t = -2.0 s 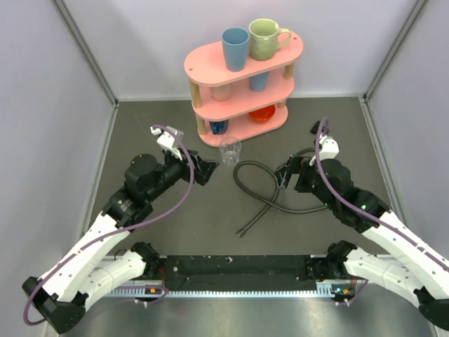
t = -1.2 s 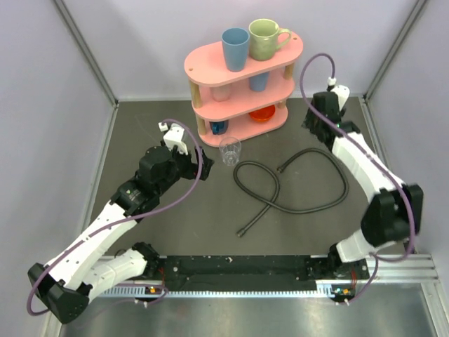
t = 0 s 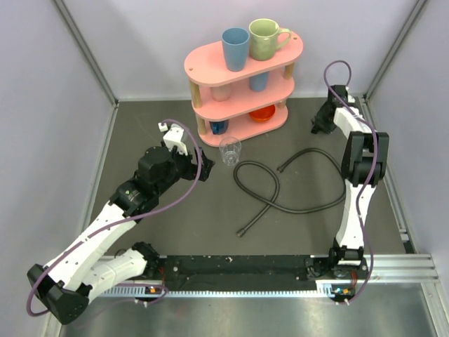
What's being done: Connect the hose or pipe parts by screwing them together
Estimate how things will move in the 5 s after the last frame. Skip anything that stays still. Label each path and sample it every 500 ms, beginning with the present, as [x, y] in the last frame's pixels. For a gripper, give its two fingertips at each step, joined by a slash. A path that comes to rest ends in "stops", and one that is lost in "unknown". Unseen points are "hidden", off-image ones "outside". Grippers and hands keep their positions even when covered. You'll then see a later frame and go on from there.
black T-shaped valve fitting: [320, 127] [320, 129] [310, 145] [260, 184] [206, 211] [196, 213] [196, 213] [196, 213] [195, 211] [205, 203] [208, 193]
robot's left gripper: [192, 156]/[213, 161] [191, 156]/[212, 160] [188, 154]/[208, 158] [177, 158]/[198, 157] [155, 180]/[174, 171] [154, 187]/[173, 176] [159, 189]/[177, 178] [157, 197]/[172, 183] [164, 198]/[177, 185] [179, 192]/[188, 184] [198, 189]/[205, 187]
robot's right gripper: [313, 125]/[321, 131] [312, 129]/[316, 132] [311, 141]/[316, 143] [259, 190]/[263, 190] [200, 212]/[205, 211] [193, 215]/[199, 215] [199, 214]/[207, 206] [202, 211]/[204, 201] [200, 212]/[200, 208] [212, 202]/[212, 201] [216, 190]/[216, 189]

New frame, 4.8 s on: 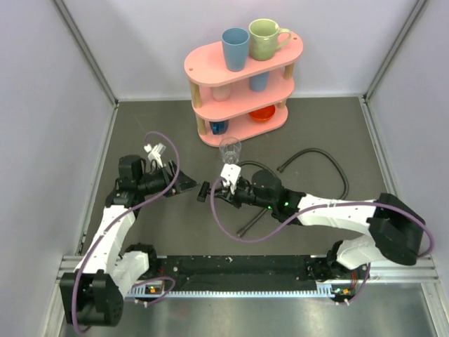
black T-shaped valve fitting: [207, 192] [209, 197] [223, 218] [213, 223] [206, 227] [203, 226] [206, 222] [213, 206] [215, 200] stops
robot's left gripper: [192, 187]/[200, 183] [209, 195]/[211, 195] [211, 199]/[213, 198] [194, 196]/[204, 193] [178, 197]/[190, 190] [177, 204]/[189, 196] [179, 203]/[190, 195] [194, 195]/[202, 191] [209, 200]/[214, 198] [211, 202]/[216, 199] [214, 204]/[218, 201]
robot's right gripper: [215, 192]/[215, 191] [218, 198]/[218, 196] [218, 196]/[219, 195] [219, 207]/[222, 200] [214, 232]/[214, 221] [206, 231]/[204, 220] [207, 225]/[206, 222] [218, 201]/[218, 198] [219, 205]/[219, 202] stops

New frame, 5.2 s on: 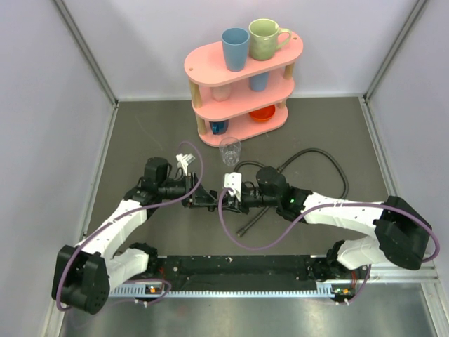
black T-shaped valve fitting: [215, 201] [204, 186] [188, 185] [188, 185] [189, 188] [189, 189] [190, 191] [191, 193] [191, 194] [191, 194] [192, 189]
robot's left gripper: [215, 203]/[217, 202] [204, 189]/[207, 188] [186, 185]/[190, 184] [186, 186]/[190, 185] [186, 189]/[190, 188] [187, 190]/[190, 189] [187, 191]/[191, 189] stops
robot's right gripper: [218, 206]/[218, 203] [225, 213]/[226, 201] [243, 229]/[242, 219] [242, 233]/[241, 224] [220, 227]/[220, 223] [232, 228]/[231, 217] [239, 233]/[239, 224] [217, 226]/[217, 225] [214, 231]/[214, 224] [213, 233]/[212, 226] [212, 221]/[212, 219]

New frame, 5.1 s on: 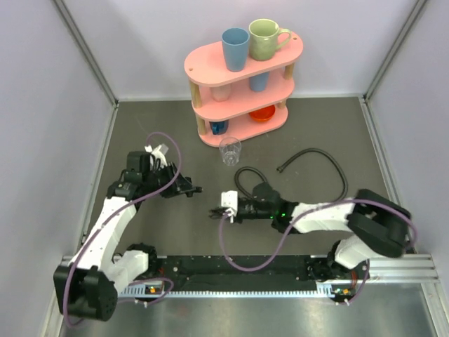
black T-shaped valve fitting: [192, 188] [201, 183] [205, 189] [219, 194] [226, 197] [218, 196] [209, 192] [211, 196] [211, 195] [213, 194] [216, 194]
robot's left gripper: [190, 189]/[193, 187] [200, 183]/[202, 183] [204, 188]/[206, 188] [219, 193]/[221, 193] [230, 196]/[233, 195] [212, 192]/[216, 192] [207, 192]/[211, 193] [209, 196]/[212, 197] [209, 195]/[213, 196] [211, 195]/[215, 195] [215, 195]/[219, 194]
robot's right gripper: [212, 213]/[212, 211] [226, 202]/[226, 200] [227, 195]/[228, 193] [217, 177]/[218, 174] [214, 182]/[215, 177] [225, 202]/[226, 200] [229, 201]/[229, 199] [224, 198]/[225, 196] [224, 199]/[224, 196] [225, 197]/[226, 195] [228, 197]/[229, 195]

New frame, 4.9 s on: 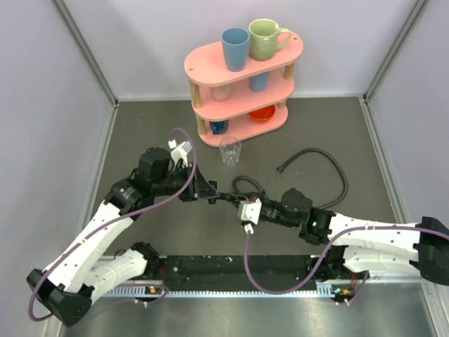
black T-shaped valve fitting: [215, 194] [218, 194] [220, 195] [220, 197] [224, 199] [227, 202] [228, 207] [228, 210] stops
robot's left gripper: [215, 195]/[219, 194] [218, 196]/[221, 195] [219, 196]/[222, 197] [220, 198]/[223, 199] [224, 198]/[226, 201] [227, 201]/[228, 205] [227, 205]/[226, 211] [226, 207]/[226, 213] stops
robot's right gripper: [228, 197]/[229, 195] [231, 199]/[231, 196] [231, 200]/[231, 198] [231, 203]/[231, 201] [232, 206]/[232, 203] [233, 209]/[233, 207] [230, 214]/[229, 212] [230, 216]/[229, 214] [230, 219]/[229, 217] [231, 220]/[231, 218] [231, 217]/[229, 210]

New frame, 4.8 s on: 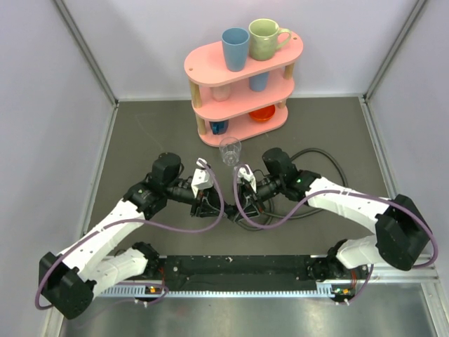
black T-shaped valve fitting: [229, 211] [227, 208] [224, 197] [220, 187] [219, 187] [220, 188] [222, 193] [224, 202] [223, 197] [216, 190] [208, 187]
robot's left gripper: [228, 209]/[227, 215] [226, 208]/[226, 213] [224, 195]/[226, 199] [219, 185]/[222, 187] [217, 186]/[221, 187] [218, 187]/[221, 189] [221, 192]/[223, 196] [223, 202]/[223, 207] [223, 198]/[224, 202] [210, 180]/[214, 180] [207, 187]/[210, 184]
robot's right gripper: [232, 219]/[230, 215] [235, 211]/[234, 202] [236, 219]/[244, 194] [229, 215]/[242, 191] [219, 202]/[230, 186] [222, 195]/[224, 191] [221, 201]/[222, 196] [222, 214]/[222, 209] [227, 217]/[226, 200] [230, 211]/[237, 191] [223, 206]/[231, 187]

